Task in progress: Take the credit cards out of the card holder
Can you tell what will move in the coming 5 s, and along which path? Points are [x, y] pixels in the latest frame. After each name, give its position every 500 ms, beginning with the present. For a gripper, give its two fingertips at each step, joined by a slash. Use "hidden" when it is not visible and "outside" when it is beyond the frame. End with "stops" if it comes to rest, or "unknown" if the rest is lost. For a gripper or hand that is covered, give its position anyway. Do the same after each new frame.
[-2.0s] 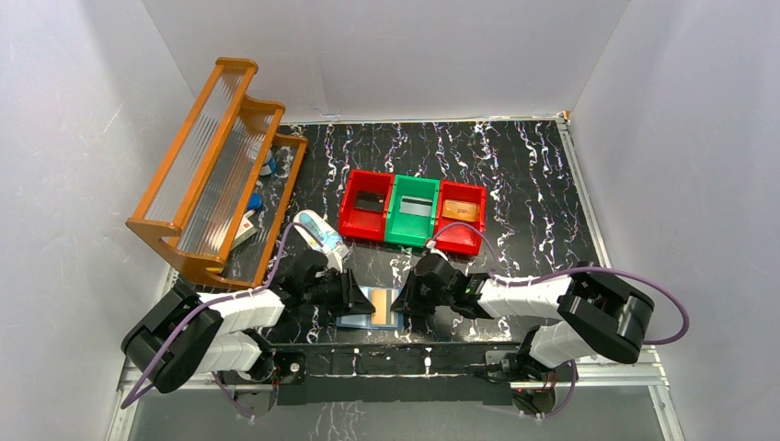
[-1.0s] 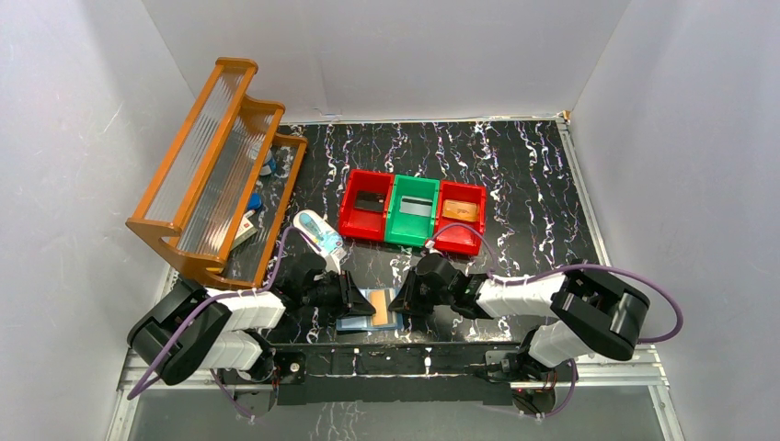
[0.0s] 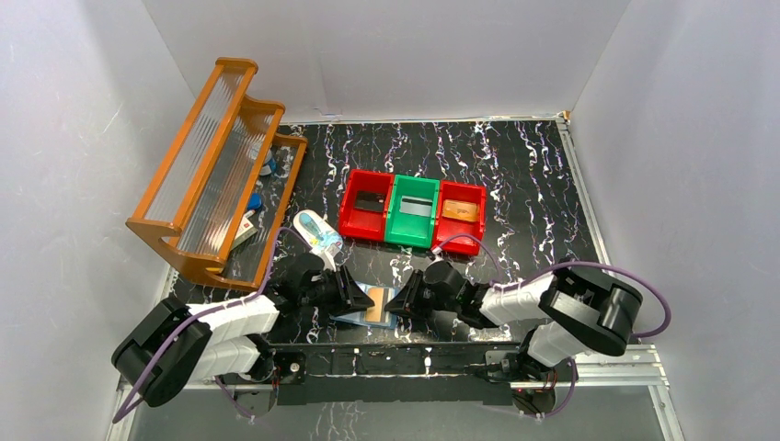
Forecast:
robot's left gripper: [366, 305]/[373, 302] [365, 305]/[372, 301] [364, 305]/[371, 302] [363, 305]/[371, 301] [359, 303]/[373, 297] [351, 302]/[368, 295] [355, 303]/[367, 300] [357, 305]/[361, 303] [358, 308]/[359, 308] stops

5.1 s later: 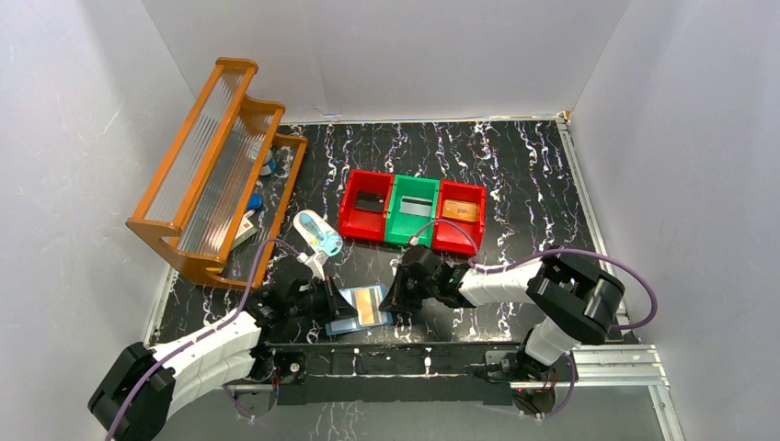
gold credit card with dark stripe: [367, 306] [366, 305] [366, 305] [365, 305] [364, 305] [365, 305] [366, 304] [366, 300] [366, 298] [368, 299] [380, 291]
robot's left gripper: [357, 313]/[358, 312] [355, 314]/[360, 312] [356, 313]/[360, 311] [355, 312]/[359, 310] [356, 312]/[360, 310] [358, 313]/[361, 311] [360, 311]/[363, 310] [360, 314]/[363, 312] [359, 308]/[361, 305] [358, 306]/[360, 304] [357, 296]/[365, 293]
robot's right gripper: [382, 307]/[382, 307] [380, 305]/[380, 305] [379, 306]/[379, 306] [379, 305]/[379, 305] [379, 305]/[379, 305] [379, 304]/[379, 304] [380, 303]/[380, 303] [380, 302]/[380, 302] [379, 301]/[379, 301] [379, 301]/[379, 301] [392, 293]/[392, 293]

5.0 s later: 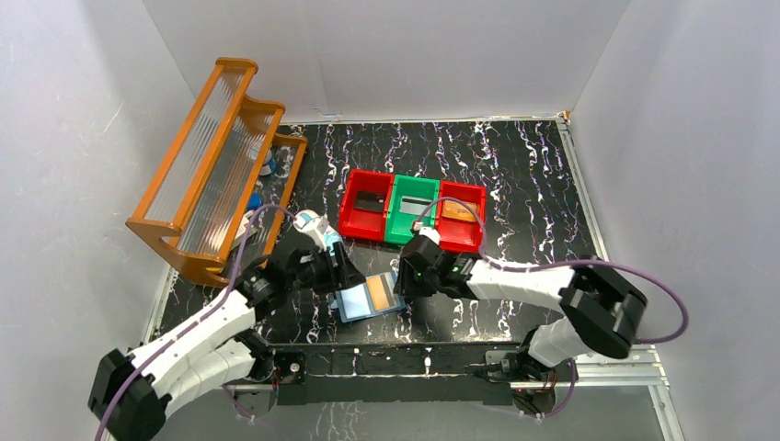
blue card holder: [369, 297] [368, 297] [367, 297] [366, 297] [369, 298] [391, 302] [389, 302] [386, 303] [390, 303] stops
robot's left gripper: [347, 282]/[364, 278] [349, 284]/[370, 284] [354, 293]/[371, 291] [341, 292]/[367, 290] [346, 296]/[371, 294] [378, 325]/[394, 325] [352, 295]/[379, 294] [350, 290]/[373, 288] [356, 307]/[369, 306] [361, 307]/[377, 308] [363, 308]/[372, 309]
robot's right gripper: [395, 290]/[405, 291] [398, 312]/[409, 316] [386, 293]/[397, 299] [393, 279]/[405, 285] [391, 287]/[403, 293] [378, 273]/[391, 277] [386, 274]/[399, 277] [375, 295]/[387, 298] [387, 298]/[396, 301] [390, 300]/[396, 302] [395, 301]/[395, 301]

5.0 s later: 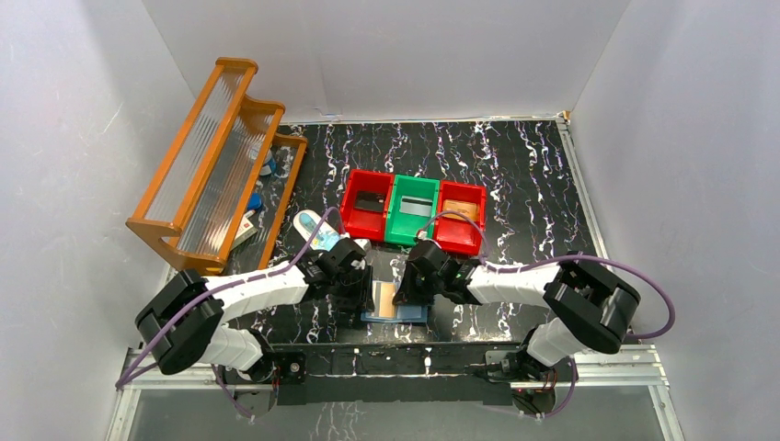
blue card holder: [395, 302] [400, 301] [399, 302] [400, 303] [403, 303] [403, 303] [407, 302] stops
gold credit card with dark stripe: [384, 300] [389, 299] [389, 298] [391, 300] [393, 301] [394, 301] [396, 300] [401, 299] [407, 298] stops
robot's left gripper: [362, 308]/[373, 309] [367, 307]/[374, 308] [361, 294]/[380, 296] [368, 296]/[386, 298] [377, 303]/[382, 304] [378, 304]/[381, 304] [381, 303]/[384, 304] [384, 304]/[386, 304] [384, 304]/[386, 304] [384, 304]/[387, 304] [369, 291]/[385, 292]
robot's right gripper: [394, 301]/[394, 301] [400, 300]/[400, 300] [398, 300]/[401, 301] [401, 300]/[403, 301] [401, 301]/[404, 302] [399, 301]/[401, 301] [408, 299]/[408, 299] [412, 298]/[412, 298] [420, 298]/[420, 298] stops

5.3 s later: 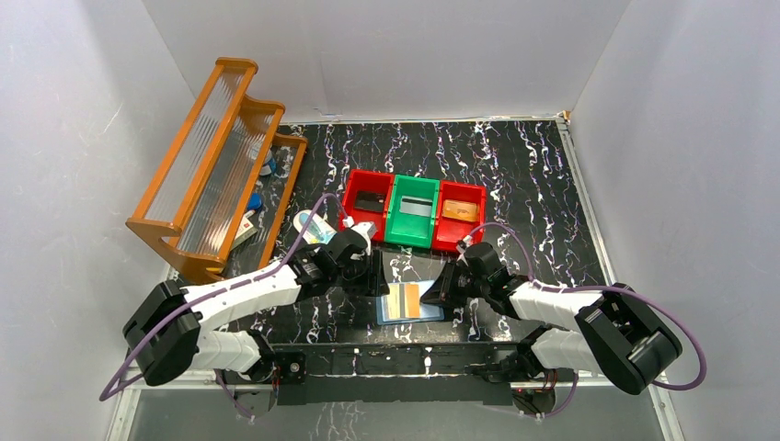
gold credit card with dark stripe: [408, 300] [408, 301] [408, 301] [407, 301] [409, 297] [418, 281] [427, 266] hidden hidden hidden hidden
robot's left gripper: [374, 289]/[388, 290] [392, 305]/[397, 305] [394, 307]/[398, 307] [394, 307]/[397, 308] [392, 309]/[395, 309] [386, 311]/[391, 311] [357, 289]/[383, 294] [308, 259]/[344, 261] [301, 258]/[338, 261] stops
robot's right gripper: [421, 298]/[423, 299] [416, 297]/[420, 300] [412, 298]/[414, 300] [409, 299]/[411, 300] [413, 298]/[413, 298] [427, 293]/[427, 293] [432, 270]/[432, 270] [450, 232]/[450, 232] [464, 210]/[464, 210] [468, 203]/[468, 203] [463, 201]/[463, 201]

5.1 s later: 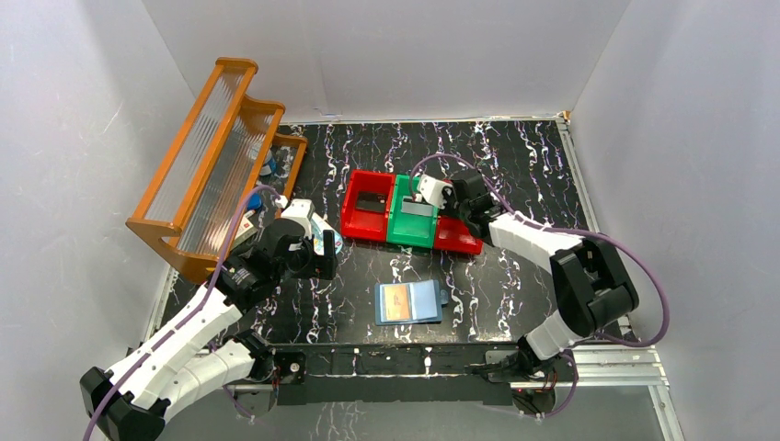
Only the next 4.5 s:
robot's right gripper: [464, 200]/[464, 200] [461, 202]/[461, 202] [463, 212]/[464, 208] [462, 207]/[468, 197] [422, 221]/[435, 219] [391, 291]/[414, 291] [384, 295]/[411, 294] [383, 300]/[410, 298] [381, 299]/[402, 298] [377, 297]/[395, 298]

